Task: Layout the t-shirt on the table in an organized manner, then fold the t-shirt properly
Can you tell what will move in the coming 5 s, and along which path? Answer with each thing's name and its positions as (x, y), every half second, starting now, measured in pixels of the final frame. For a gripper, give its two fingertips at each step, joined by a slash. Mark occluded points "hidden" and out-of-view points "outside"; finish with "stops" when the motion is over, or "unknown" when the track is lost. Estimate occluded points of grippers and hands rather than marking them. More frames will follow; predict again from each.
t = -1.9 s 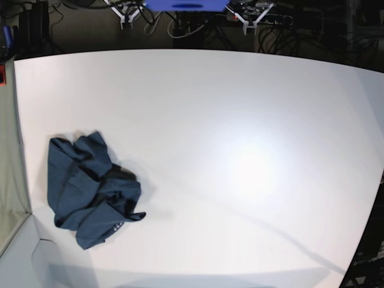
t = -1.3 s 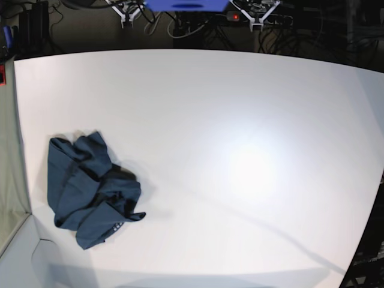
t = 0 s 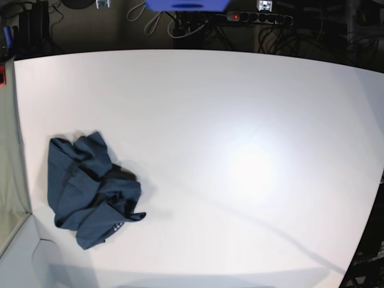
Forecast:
dark blue t-shirt: (91, 191) (91, 191) (91, 191) (91, 191) (91, 191) (91, 191) (91, 191) (91, 191) (112, 170) (121, 154) (121, 154)
robot's left gripper: outside (258, 54)/(258, 54) (259, 98)/(243, 96) (230, 189)/(207, 187) (170, 218)/(149, 212) (165, 218)/(145, 210) (189, 201)/(170, 194) (228, 196)/(208, 194) (224, 199)/(204, 196) (181, 198)/(160, 192) (168, 183)/(148, 178)
robot's right gripper: outside (102, 50)/(102, 50) (100, 128)/(87, 128) (108, 132)/(87, 134) (110, 102)/(90, 105) (119, 94)/(100, 96) (113, 145)/(94, 146) (105, 151)/(91, 153) (149, 120)/(148, 121) (152, 80)/(151, 81) (153, 73)/(152, 74)

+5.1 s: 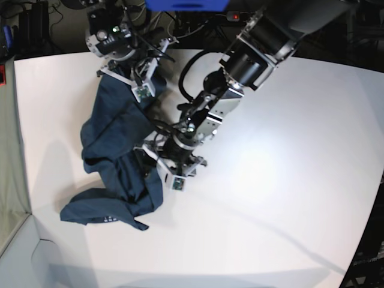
dark blue t-shirt: (121, 154) (123, 154) (138, 157) (201, 168) (239, 167) (228, 165) (224, 163) stops
robot's left gripper: (164, 181)/(145, 177) (170, 179)/(155, 176) (204, 188)/(204, 188) (279, 195)/(278, 195) (314, 154)/(314, 154) (315, 149)/(314, 149) (314, 149)/(314, 149) (314, 146)/(314, 146) stops
robot's right gripper: (153, 73)/(152, 74) (153, 73)/(152, 73) (152, 74)/(151, 75) (153, 88)/(153, 89) (158, 137)/(157, 137) (124, 129)/(123, 129) (132, 117)/(111, 120) (133, 156)/(111, 160) (202, 155)/(182, 168) (209, 169)/(192, 182) (214, 172)/(198, 184)

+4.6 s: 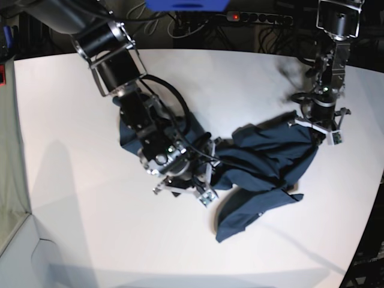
dark blue t-shirt: (224, 163) (224, 163) (224, 163) (224, 163) (210, 174) (190, 184) (193, 177) (195, 178) (193, 178) (183, 171) (161, 153)
robot's left gripper: (313, 144)/(312, 145) (313, 144)/(312, 144) (313, 144)/(312, 144) (310, 144)/(310, 144) (309, 141)/(309, 141) (306, 128)/(306, 128) (301, 130)/(300, 130) (311, 143)/(297, 144) (309, 166)/(293, 169) (304, 178)/(290, 183) (238, 205)/(223, 208)
robot's right gripper: (211, 171)/(194, 183) (215, 175)/(199, 187) (215, 172)/(199, 184) (206, 180)/(196, 186) (165, 244)/(164, 244) outside (68, 252)/(66, 252) (63, 217)/(46, 207) (80, 188)/(62, 181) (69, 154)/(68, 154) (56, 129)/(55, 129)

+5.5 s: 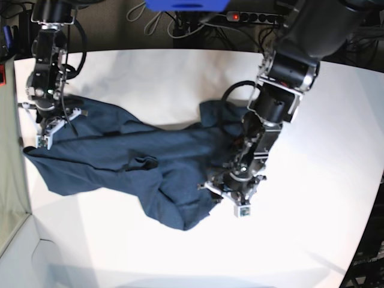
dark blue t-shirt: (161, 153) (162, 155) (174, 146) (185, 139) (191, 137) (195, 136) (195, 136) (194, 136) (199, 135) (203, 135) (203, 134)
robot's left gripper: (229, 199)/(215, 201) (241, 194)/(230, 193) (279, 184)/(270, 183) (293, 170)/(284, 169) (317, 178)/(297, 182) (285, 96)/(263, 98) (279, 66)/(258, 68) (254, 86)/(253, 86) (295, 117)/(293, 117) (312, 133)/(310, 134) (304, 123)/(302, 123)
robot's right gripper: (57, 128)/(55, 127) (46, 132)/(45, 132) (19, 136)/(18, 136) (23, 139)/(22, 139) (38, 140)/(28, 139) (41, 131)/(30, 130) (50, 131)/(38, 130) (60, 117)/(48, 117) (65, 107)/(54, 107) (85, 88)/(74, 89) (102, 82)/(78, 87)

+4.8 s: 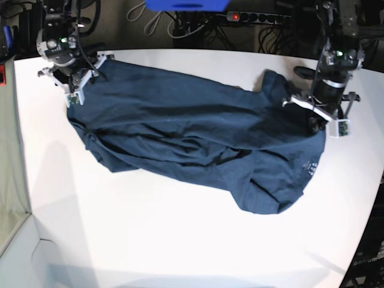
dark blue t-shirt: (203, 134) (203, 134) (203, 134) (204, 135) (209, 150) (205, 189) (193, 243) (180, 249) (185, 245) (189, 241) (189, 236)
robot's left gripper: (308, 129)/(306, 129) (304, 121)/(302, 121) (304, 120)/(302, 120) (304, 120)/(302, 120) (310, 170)/(308, 171) (313, 248)/(311, 249) outside outside (342, 287)/outside outside (353, 284)/(352, 285)
robot's right gripper: (94, 82)/(80, 85) (107, 66)/(83, 71) (111, 65)/(88, 70) (102, 73)/(100, 73) (96, 118)/(95, 118) (84, 202)/(82, 202) (54, 275)/(52, 275) (0, 286)/outside outside outside (4, 282)/(2, 281)

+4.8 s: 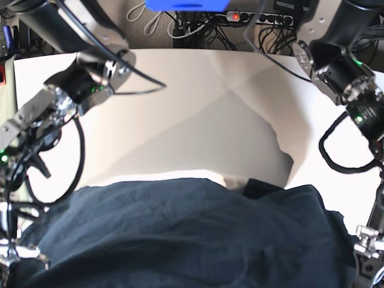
dark blue t-shirt: (191, 239) (188, 233) (184, 228) (179, 222) (172, 216) (182, 209) (185, 206) (187, 204) (189, 202) stops
robot's left gripper: outside (350, 272)/(349, 273) outside outside (303, 285)/(302, 286) (294, 262)/(293, 262) (310, 284)/outside (302, 224)/(285, 231) (318, 155)/(304, 165) (306, 157)/(293, 167) (280, 169)/(279, 170)
robot's right gripper: outside (8, 271)/(6, 270) outside (15, 277)/(14, 276) (31, 269)/(30, 268) (77, 262)/(75, 260) (81, 264)/(66, 254) (73, 215)/(58, 206) (70, 195)/(53, 189) (72, 175)/(54, 171) (46, 161)/(31, 153)

